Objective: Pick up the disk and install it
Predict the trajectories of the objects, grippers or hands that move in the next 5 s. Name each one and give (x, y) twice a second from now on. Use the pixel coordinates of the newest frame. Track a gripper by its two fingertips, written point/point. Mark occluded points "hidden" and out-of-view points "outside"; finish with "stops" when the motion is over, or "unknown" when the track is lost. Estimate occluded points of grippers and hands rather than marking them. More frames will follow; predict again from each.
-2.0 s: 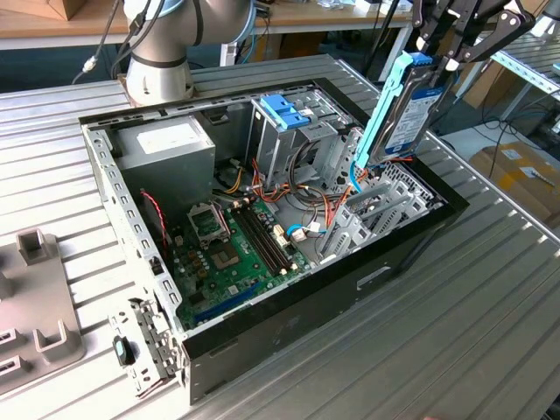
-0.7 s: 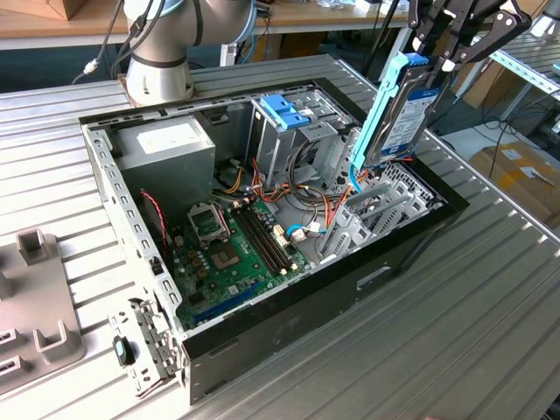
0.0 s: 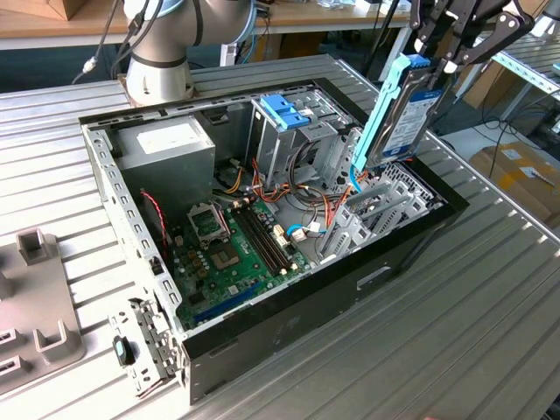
hard disk in blue caddy: (403, 110) (406, 112) (407, 114) (408, 115) (409, 115) (412, 119) (415, 123) (417, 126) stops
gripper: (421, 74)/(436, 85) (423, 75)/(438, 87) (425, 77)/(440, 88) (425, 77)/(440, 88) (426, 78)/(442, 89) (432, 82)/(447, 93) (436, 87)/(452, 99) stops

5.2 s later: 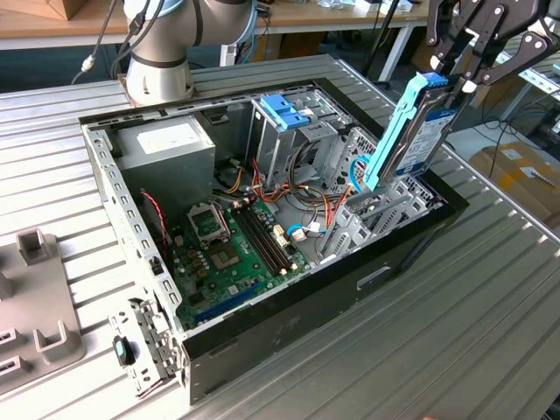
hard disk in blue caddy: (417, 129) (417, 132) (417, 134) (415, 135) (414, 136) (413, 136) (413, 137) (412, 137) stops
gripper: (437, 91)/(453, 103) (437, 95)/(453, 107) (434, 99)/(450, 112) (434, 100)/(450, 112) (433, 100)/(448, 113) (432, 100)/(448, 113) (431, 101)/(447, 113) (430, 101)/(446, 113) (430, 101)/(446, 113) (430, 101)/(446, 114) (427, 106)/(443, 118)

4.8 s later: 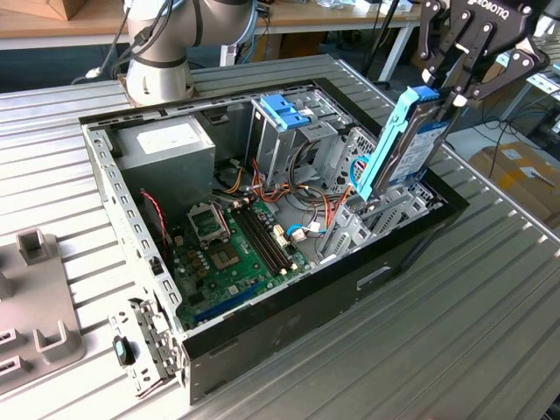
hard disk in blue caddy: (410, 139) (408, 142) (405, 145) (403, 148) (401, 149) (400, 151) (399, 152) stops
gripper: (428, 104)/(444, 117) (425, 108)/(441, 121) (422, 112)/(438, 125) (421, 114)/(436, 127) (418, 116)/(433, 129) stops

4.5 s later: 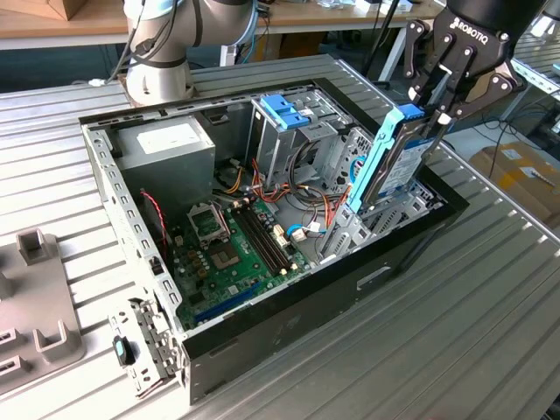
hard disk in blue caddy: (398, 152) (396, 155) (395, 159) (393, 162) (392, 163) (392, 164) (392, 165) (391, 165) (390, 167) (387, 172) (384, 177)
gripper: (416, 119)/(431, 132) (416, 119)/(431, 132) (414, 122)/(429, 135) (410, 129)/(424, 142) (409, 130)/(424, 143) (409, 131)/(423, 143) (409, 131)/(423, 143) (409, 131)/(423, 144) (407, 134)/(422, 146) (404, 139)/(418, 152) (401, 145)/(415, 157)

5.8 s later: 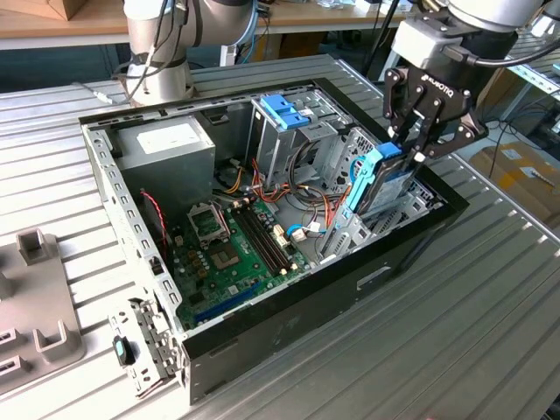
hard disk in blue caddy: (380, 186) (377, 191) (374, 196) (371, 201) (368, 206) (368, 206) (367, 208) (367, 209) (358, 224) stops
gripper: (395, 154)/(408, 167) (391, 161)/(404, 174) (388, 167)/(400, 179) (384, 173)/(397, 185) (383, 176)/(395, 188) (383, 176)/(395, 188) (381, 178)/(393, 190) stops

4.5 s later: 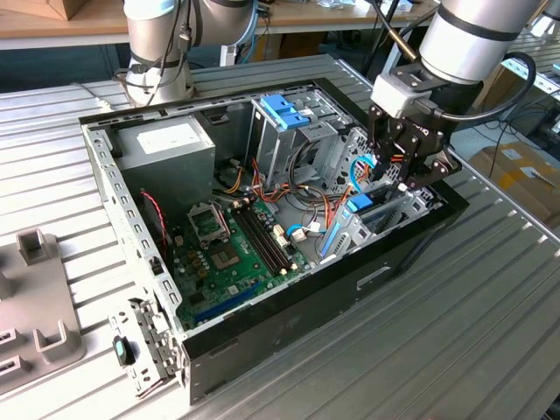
gripper: (379, 177)/(395, 193) (379, 177)/(395, 193) (380, 176)/(395, 192) (380, 175)/(396, 191) (381, 175)/(396, 191) (381, 174)/(397, 190) (383, 171)/(399, 187) (384, 169)/(400, 185) (382, 167)/(398, 183) (379, 163)/(394, 178) (379, 158)/(394, 173)

